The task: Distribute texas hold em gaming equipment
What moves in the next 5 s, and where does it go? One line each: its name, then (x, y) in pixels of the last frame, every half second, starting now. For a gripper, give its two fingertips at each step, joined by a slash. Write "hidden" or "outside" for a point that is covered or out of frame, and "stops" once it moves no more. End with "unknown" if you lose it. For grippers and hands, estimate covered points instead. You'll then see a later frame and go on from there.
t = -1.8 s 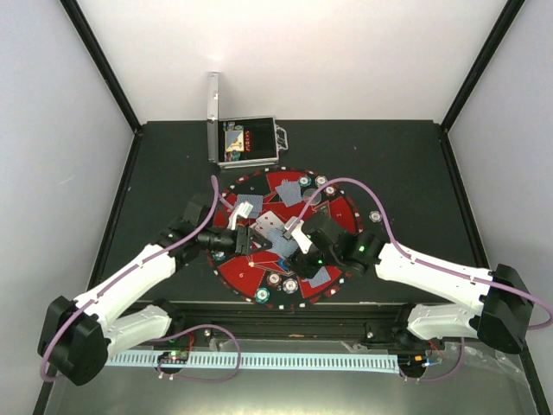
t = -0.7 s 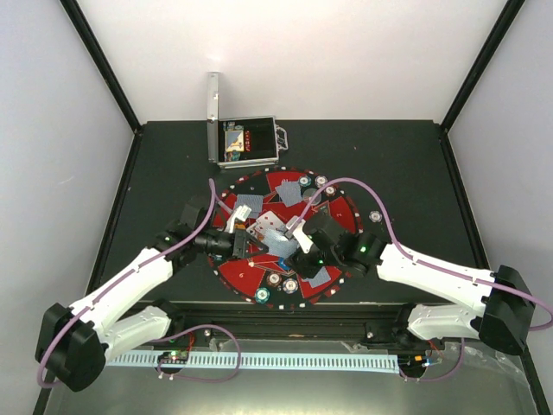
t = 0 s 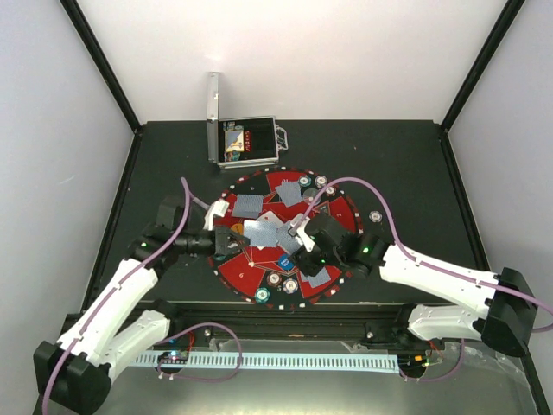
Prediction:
blue-backed card deck: (291, 239) (301, 230) (305, 229) (308, 228) (308, 228) (308, 228) (307, 228) (307, 229) (311, 227) (334, 217) (348, 210)
blue-backed playing card: (260, 233) (252, 208) (277, 215) (292, 222) (291, 225) (289, 225) (287, 222) (284, 219) stops
blue-backed playing card: (290, 239) (301, 229) (304, 228) (307, 228) (307, 228) (307, 228) (307, 228) (307, 229) (311, 227) (334, 217) (348, 210)
left gripper: (251, 239)/(249, 243) (246, 214)/(245, 217) (270, 218)/(267, 221) (284, 221)/(281, 224) (282, 224)/(279, 226) (280, 225)/(277, 227) (279, 220)/(275, 222) (275, 216)/(270, 219) (275, 211)/(266, 214) (299, 207)/(288, 211) (324, 213)/(314, 216)
right gripper: (298, 242)/(294, 249) (308, 234)/(304, 240) (312, 232)/(308, 239) (314, 232)/(310, 239) (314, 232)/(310, 239) (314, 232)/(310, 239) (314, 232)/(310, 239) (314, 232)/(309, 239) (318, 230)/(314, 237) (337, 218)/(334, 225) (350, 211)/(347, 219)

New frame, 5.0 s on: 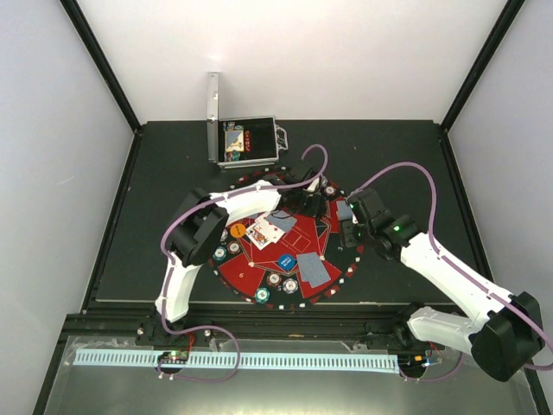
blue-backed card deck: (349, 210) (349, 210) (349, 210) (348, 210) (347, 211) (346, 212) (344, 213) (342, 213) (339, 213) (324, 221) (295, 245)
blue-backed playing card: (349, 210) (349, 210) (349, 210) (348, 210) (347, 211) (346, 212) (344, 213) (342, 213) (339, 213) (324, 221) (294, 244)
left gripper: (326, 214)/(315, 217) (332, 219)/(321, 221) (335, 220)/(327, 223) (336, 221)/(327, 226) (329, 229)/(319, 236) (321, 241)/(312, 248) (314, 252)/(306, 259) (315, 257)/(307, 264) (312, 255)/(304, 265) (285, 228)/(278, 245) (288, 240)/(283, 246)
right gripper: (351, 211)/(347, 219) (351, 211)/(347, 219) (351, 211)/(347, 219) (351, 211)/(347, 219) (350, 212)/(347, 220) (349, 213)/(345, 221) (347, 214)/(344, 221) (346, 214)/(343, 221) (344, 214)/(340, 222) (330, 222)/(326, 230) (301, 246)/(297, 252)

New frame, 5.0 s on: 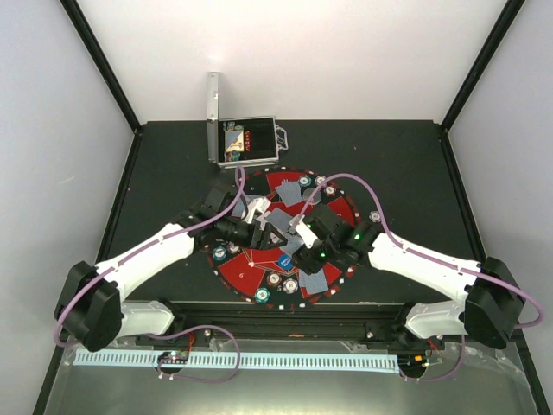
blue-backed card deck: (293, 246) (289, 249) (289, 249) (289, 249) (292, 246) (300, 238) (317, 220) (322, 216) stops
blue-backed playing card: (292, 246) (289, 248) (287, 248) (285, 247) (275, 240) (271, 231) (278, 216) (293, 220) stops
left gripper: (288, 240)/(283, 246) (288, 241)/(286, 245) (284, 241)/(282, 245) (279, 240)/(277, 244) (267, 234)/(265, 237) (263, 224)/(261, 227) (274, 209)/(271, 214) (288, 212)/(285, 215) (290, 214)/(287, 217) (288, 214)/(284, 218) (281, 203)/(277, 211)
right gripper: (299, 247)/(295, 254) (296, 250)/(292, 257) (296, 250)/(291, 257) (296, 250)/(291, 257) (298, 248)/(293, 255) (305, 240)/(301, 247) (322, 221)/(318, 229) (326, 217)/(323, 225) stops

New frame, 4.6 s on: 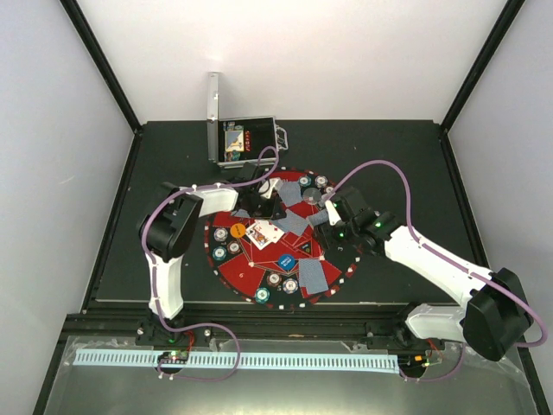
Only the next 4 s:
blue-backed card deck: (322, 216) (325, 213) (327, 209) (357, 214) (394, 222) stops
left gripper: (287, 214)/(283, 218) (279, 199)/(275, 209) (270, 183)/(266, 199) (235, 185)/(232, 203) (191, 191)/(191, 211) (189, 191)/(190, 210) (184, 186)/(186, 206) (155, 181)/(166, 199) (185, 201)/(191, 220)
right gripper: (327, 217)/(323, 225) (329, 214)/(326, 221) (331, 210)/(328, 218) (360, 213)/(355, 220) (396, 219)/(390, 225) (398, 219)/(389, 222) (407, 206)/(389, 202) (420, 168)/(408, 188) (393, 192)/(385, 213)

